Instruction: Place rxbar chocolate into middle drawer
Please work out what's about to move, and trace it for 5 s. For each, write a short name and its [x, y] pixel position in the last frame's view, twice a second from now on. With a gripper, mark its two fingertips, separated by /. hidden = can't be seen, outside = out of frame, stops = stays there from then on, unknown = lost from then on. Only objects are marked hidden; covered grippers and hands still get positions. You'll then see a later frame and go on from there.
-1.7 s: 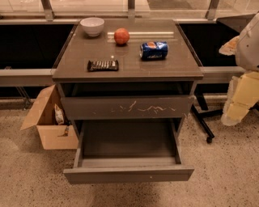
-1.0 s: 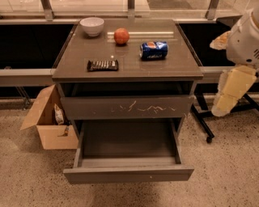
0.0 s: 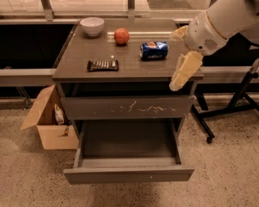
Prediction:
robot gripper with yellow fingers: [173, 89]/[170, 37] [163, 85]/[162, 35] [154, 81]/[154, 34] [143, 77]/[147, 33] [129, 77]/[136, 37] [119, 77]/[128, 40] [114, 74]/[123, 39] [107, 72]/[117, 38] [102, 73]/[113, 42] [96, 74]/[109, 45] [95, 73]/[106, 50]

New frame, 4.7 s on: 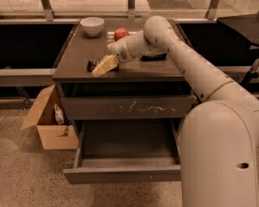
black rxbar chocolate bar: [103, 66] [102, 66] [102, 66] [102, 66] [102, 66] [95, 58] [93, 65] [93, 80] [96, 100] [106, 111] [116, 123]
robot gripper with yellow fingers: [94, 75]/[108, 46] [95, 73]/[105, 51] [96, 71]/[102, 56] [97, 70]/[100, 60] [96, 69]/[100, 59] [89, 62]/[92, 52] [87, 68]/[90, 57] [86, 84]/[89, 71] [89, 105]/[92, 91] [100, 116]/[101, 103] [110, 127]/[111, 114]

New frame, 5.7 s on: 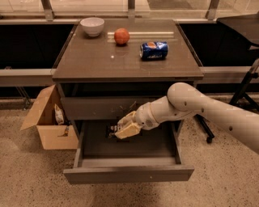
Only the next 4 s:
black rxbar chocolate bar: [123, 131] [131, 138] [143, 144] [148, 145] [150, 143] [152, 140] [152, 137] [152, 143] [152, 148]
robot gripper with yellow fingers: [117, 135]/[118, 123] [126, 142]/[128, 131] [138, 148]/[140, 137] [143, 149]/[146, 139] [146, 147]/[149, 137] [147, 143]/[151, 134] [148, 139]/[152, 131] [150, 145]/[161, 127] [151, 150]/[170, 123]

